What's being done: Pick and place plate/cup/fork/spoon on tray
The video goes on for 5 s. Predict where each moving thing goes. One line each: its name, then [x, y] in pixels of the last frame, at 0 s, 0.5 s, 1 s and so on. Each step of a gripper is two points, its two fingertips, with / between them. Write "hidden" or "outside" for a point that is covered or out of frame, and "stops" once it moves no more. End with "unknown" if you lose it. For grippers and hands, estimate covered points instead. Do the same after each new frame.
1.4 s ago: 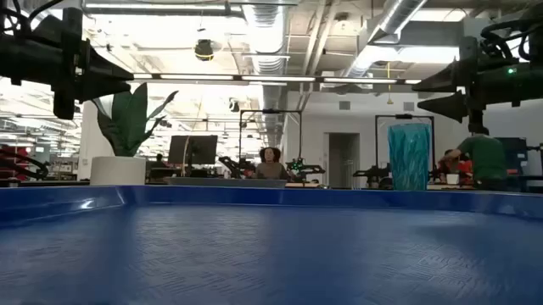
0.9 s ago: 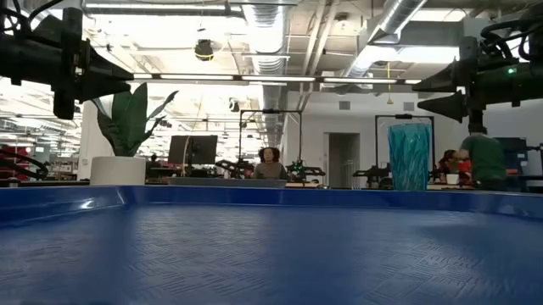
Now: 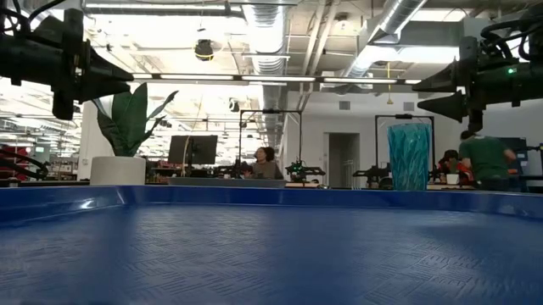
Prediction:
robot's left gripper: [131, 87]/[134, 80] [130, 89]/[133, 79] [132, 88]/[135, 77] outside outside outside outside [299, 12]/outside [343, 52]/[359, 18] [330, 35]/[346, 0] [327, 40]/[343, 7]
robot's right gripper: [413, 91]/[419, 108] [413, 91]/[419, 108] [413, 89]/[419, 110] [414, 76]/[415, 102] outside outside outside/[451, 3] [444, 37]/[465, 43] [439, 57]/[462, 62] [422, 116]/[445, 122] [424, 121]/[441, 125]

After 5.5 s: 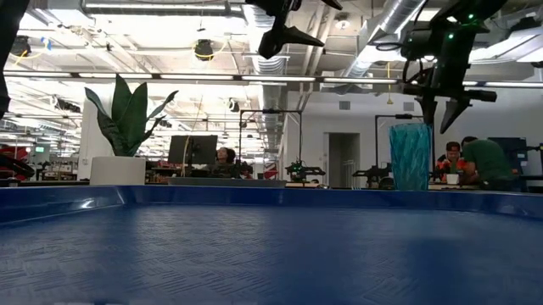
teal translucent cup: [411, 159] [404, 158] [392, 148] [373, 115] [362, 105] [333, 100] [311, 90] [315, 95] [308, 88] [268, 76] [227, 64]
robot's left gripper: [324, 44]/[341, 11] [324, 45]/[341, 12] [323, 46]/[340, 15] [312, 58]/[330, 36] [311, 53]/[328, 32] [300, 64]/[318, 47] [291, 72]/[308, 58] [295, 70]/[295, 69] [291, 72]/[291, 72] [270, 80]/[270, 80] [226, 50]/[226, 50]
robot's right gripper: [425, 131]/[441, 132] [421, 140]/[428, 141] [410, 136]/[410, 136] [389, 89]/[389, 89] [379, 82]/[379, 82] [345, 78]/[345, 78] [321, 62]/[321, 62] [312, 55]/[313, 55] [310, 52]/[315, 56] outside/[345, 16] outside

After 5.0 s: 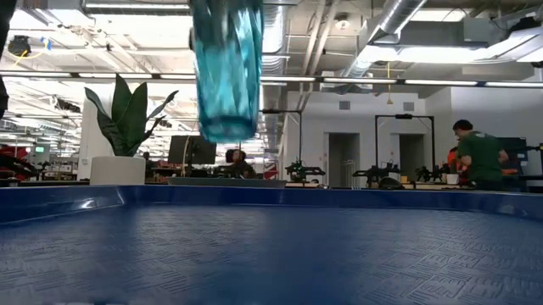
teal translucent cup: [227, 64] [175, 71] [164, 88] [168, 111] [169, 115] [170, 119] [181, 124] [178, 125] [174, 125] stops
robot's left gripper: [226, 50]/[226, 50] [173, 25]/[173, 25] [177, 52]/[177, 52] [181, 74]/[181, 74] [177, 76]/[177, 76] [181, 82]/[181, 82] [191, 87]/[191, 87] [187, 89]/[187, 87] [182, 80]/[183, 76] [180, 46]/[189, 33] [153, 15]/[172, 0]
robot's right gripper: outside outside outside outside outside outside outside outside outside outside [296, 96]/[309, 107]

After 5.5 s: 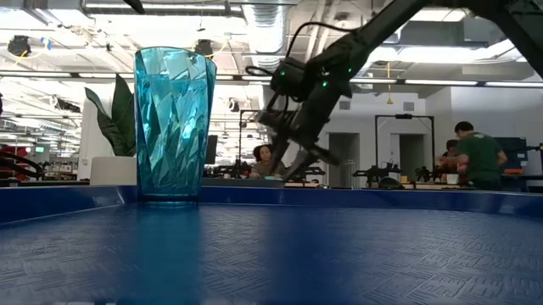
dark blue-grey plate: [227, 183] [222, 161] [223, 183] [223, 183] [222, 172] [221, 144] [235, 70] [255, 15] [254, 5] [239, 9] [229, 13]
robot's left gripper: [146, 15]/[165, 2] [145, 16]/[164, 3] [144, 13]/[162, 0] [141, 10]/outside [141, 9]/outside [143, 9]/outside outside outside outside outside outside
robot's right gripper: [270, 172]/[284, 180] [263, 186]/[271, 192] [268, 169]/[278, 175] [259, 170]/[278, 183] [263, 190]/[265, 191] [267, 174]/[268, 174] [284, 89]/[284, 90] [304, 30]/[304, 31] [291, 27]/[292, 29] [295, 35]/[296, 36] [309, 14]/[313, 26]

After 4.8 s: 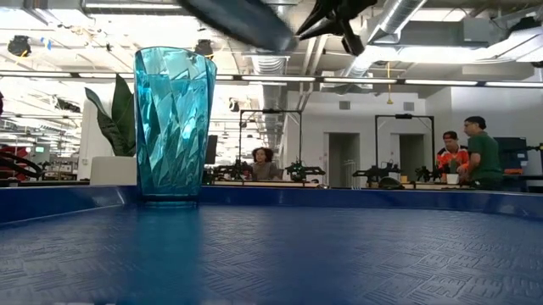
dark blue-grey plate: [229, 13] hidden hidden hidden [152, 72] [116, 136] [121, 159] [132, 160] [142, 169] [154, 177] [171, 202]
robot's left gripper: [188, 1]/[189, 0] outside outside outside outside outside outside/[7, 65] outside/[65, 71] [14, 116]/[91, 84] [26, 118]/[102, 89] [31, 124]/[103, 98]
robot's right gripper: [298, 35]/[301, 41] outside/[342, 1] outside outside outside outside outside outside outside outside outside

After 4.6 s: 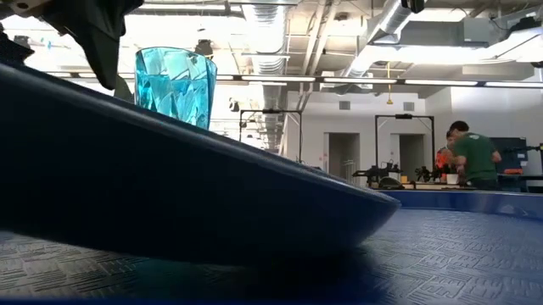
dark blue-grey plate: [157, 178] [174, 208] stops
robot's left gripper: [31, 119]/[106, 90] [26, 124]/[98, 99] outside outside [158, 0]/outside [159, 4]/outside [158, 6]/outside [159, 6]/outside [161, 10]/outside [165, 20]/outside [193, 33]/[216, 7]
robot's right gripper: outside outside [349, 39]/[354, 49] [336, 152]/[347, 155] [317, 178]/[333, 183] [321, 191]/[333, 194] [317, 189]/[334, 194] [320, 171]/[336, 175] [331, 202]/[341, 203] [336, 183]/[336, 183] [337, 101]/[338, 102]

